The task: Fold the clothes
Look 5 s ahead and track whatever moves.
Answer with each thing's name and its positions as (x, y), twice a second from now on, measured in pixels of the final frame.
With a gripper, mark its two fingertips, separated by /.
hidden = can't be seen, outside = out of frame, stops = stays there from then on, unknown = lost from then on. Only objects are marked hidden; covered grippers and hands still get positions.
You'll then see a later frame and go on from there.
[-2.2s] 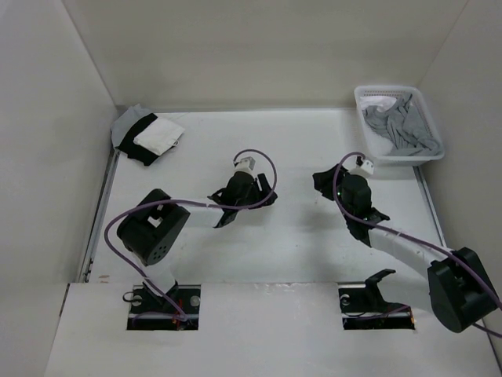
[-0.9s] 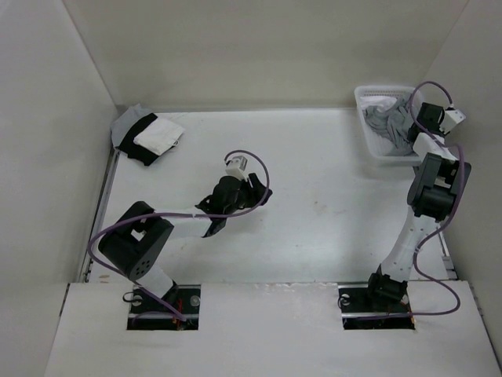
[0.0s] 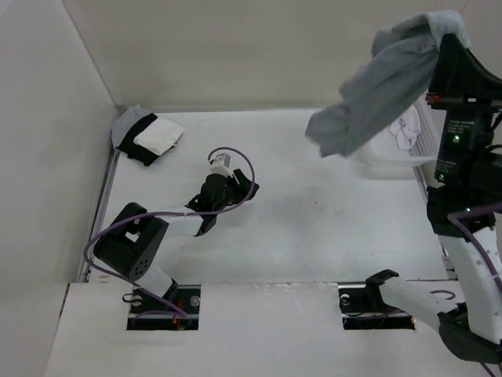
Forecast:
gray tank top: (386, 84) (320, 204) (290, 206) (260, 206) (254, 204) (256, 202) (262, 196) (269, 190) (274, 182) (254, 159) (258, 180)
robot's left gripper: (248, 187)/(257, 185) (232, 183)/(240, 179) (225, 184)/(233, 178) (202, 192)/(209, 185) (204, 215)/(215, 209) (219, 210)/(221, 209) (212, 194)/(213, 193) (190, 182)/(191, 181) (192, 200)/(194, 199) (190, 184)/(192, 183) (182, 182)/(184, 181)
robot's right gripper: (449, 31)/(449, 31) (303, 90)/(303, 90) (278, 88)/(278, 88) (241, 187)/(248, 185) (285, 196)/(292, 198) (291, 194)/(291, 194) (306, 138)/(306, 138) (318, 136)/(318, 136) (300, 129)/(300, 129) (309, 92)/(309, 92) (315, 122)/(315, 122)

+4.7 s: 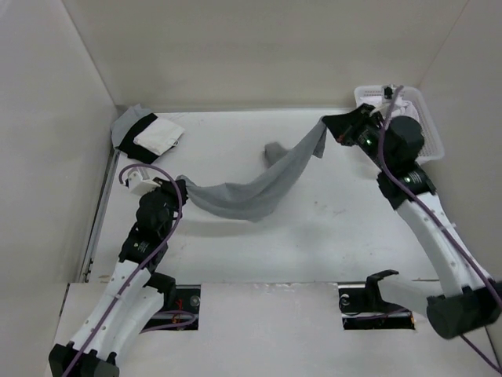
gray tank top: (261, 183) (256, 178) (247, 181) (246, 181) (246, 181) (246, 181) (246, 181) (246, 181) (249, 185) (258, 200) (265, 198)
robot's left gripper: (181, 181)/(183, 180) (178, 185)/(180, 183) (182, 185)/(184, 184) (185, 187)/(187, 186) (186, 187)/(188, 186) (189, 188)/(190, 187) (190, 188)/(191, 187) (190, 188)/(192, 187) (190, 188)/(192, 186) (190, 186)/(191, 185) (198, 166)/(199, 164)
robot's right gripper: (324, 117)/(324, 117) (300, 120)/(300, 120) (293, 162)/(294, 162) (280, 182)/(285, 184) (287, 176)/(287, 176) (287, 195)/(294, 197) (280, 179)/(285, 180) (278, 180)/(282, 181) (280, 183)/(280, 183) (295, 174)/(295, 174) (292, 177)/(292, 177)

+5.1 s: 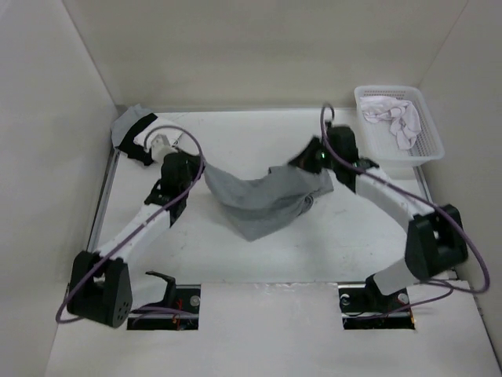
gray tank top: (266, 197) (255, 101) (246, 148) (242, 170) (242, 170) (242, 170) (242, 169) (242, 167) (247, 162) (267, 140) (261, 143)
robot's left gripper: (199, 157)/(200, 156) (165, 90)/(166, 88) (185, 213)/(188, 208) (178, 227)/(185, 219) (183, 224)/(186, 222) (180, 214)/(182, 212) (180, 211)/(182, 210) (179, 209)/(180, 208) (176, 160)/(177, 158) (82, 68)/(83, 67) (161, 67)/(162, 65)
robot's right gripper: (289, 162)/(289, 162) (314, 52)/(314, 52) (299, 199)/(300, 200) (314, 197)/(320, 200) (315, 207)/(322, 210) (309, 217)/(316, 220) (310, 215)/(316, 217) (309, 216)/(309, 216) (327, 160)/(327, 160) (484, 43)/(484, 43) (333, 33)/(333, 33)

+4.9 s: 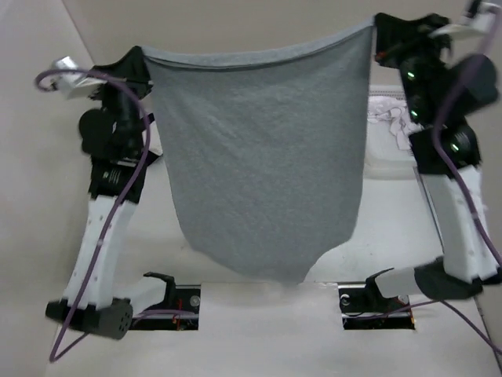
gray tank top: (262, 152) (257, 114) (256, 102) (255, 182) (258, 173) (262, 139) (263, 140) (261, 142) (260, 143) (258, 144) (254, 146)
robot's left gripper: (136, 48)/(138, 46) (154, 50)/(156, 48) (141, 83)/(142, 82) (179, 211)/(180, 210) (185, 178)/(187, 177) (202, 80)/(205, 76) (191, 154)/(197, 146) (195, 169)/(200, 161) (200, 164)/(202, 160) (196, 170)/(197, 169) (193, 179)/(193, 177)
robot's right gripper: (380, 11)/(380, 11) (336, 12)/(336, 12) (364, 74)/(364, 74) (313, 225)/(313, 225) (317, 186)/(317, 186) (328, 91)/(328, 91) (311, 134)/(311, 134) (311, 170)/(315, 173) (317, 168)/(321, 173) (316, 176)/(321, 182) (311, 178)/(314, 183)

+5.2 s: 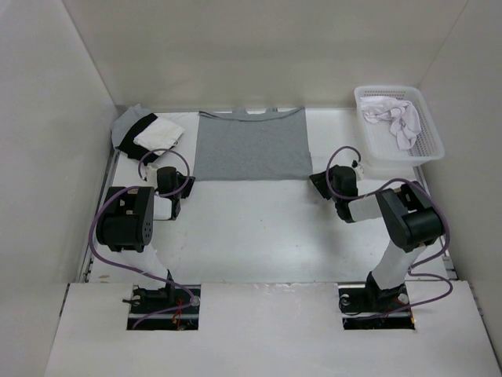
gray tank top: (253, 147) (252, 147) (252, 166) (252, 199) (257, 194) (258, 192) (259, 196) (260, 196) (253, 197) (242, 200) (250, 201)
robot's left gripper: (193, 179)/(193, 177) (193, 179)/(193, 177) (168, 141)/(169, 140) (153, 137)/(154, 136) (191, 147)/(192, 145) (185, 165)/(186, 163) (191, 206)/(192, 204) (206, 203)/(209, 199) (208, 209)/(211, 206) (199, 197)/(203, 193) (210, 187)/(214, 184)
robot's right gripper: (312, 176)/(315, 181) (311, 174)/(311, 174) (333, 154)/(333, 154) (351, 140)/(351, 140) (316, 137)/(316, 137) (327, 159)/(327, 159) (330, 196)/(330, 196) (325, 196)/(330, 202) (316, 197)/(321, 202) (298, 199)/(305, 204) (293, 202)/(293, 202)

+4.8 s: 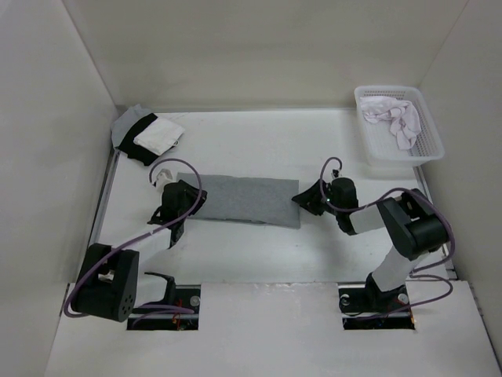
gray tank top: (241, 200) (262, 201) (268, 200) (256, 198) (249, 198) stops
robot's left gripper: (201, 195)/(205, 191) (218, 188)/(222, 185) (234, 187)/(238, 184) (211, 179)/(215, 176) (197, 182)/(200, 178) (217, 186)/(221, 183) (207, 187)/(211, 184) (206, 188)/(210, 185) (205, 188)/(209, 184) (208, 192)/(213, 188) (208, 192)/(213, 189)
robot's right gripper: (293, 199)/(296, 202) (302, 197)/(302, 197) (308, 181)/(308, 181) (253, 173)/(253, 173) (223, 177)/(234, 181) (254, 184)/(254, 184) (250, 195)/(253, 195) (242, 197)/(242, 197) (231, 214)/(232, 214) (242, 189)/(242, 189) (241, 199)/(243, 199)

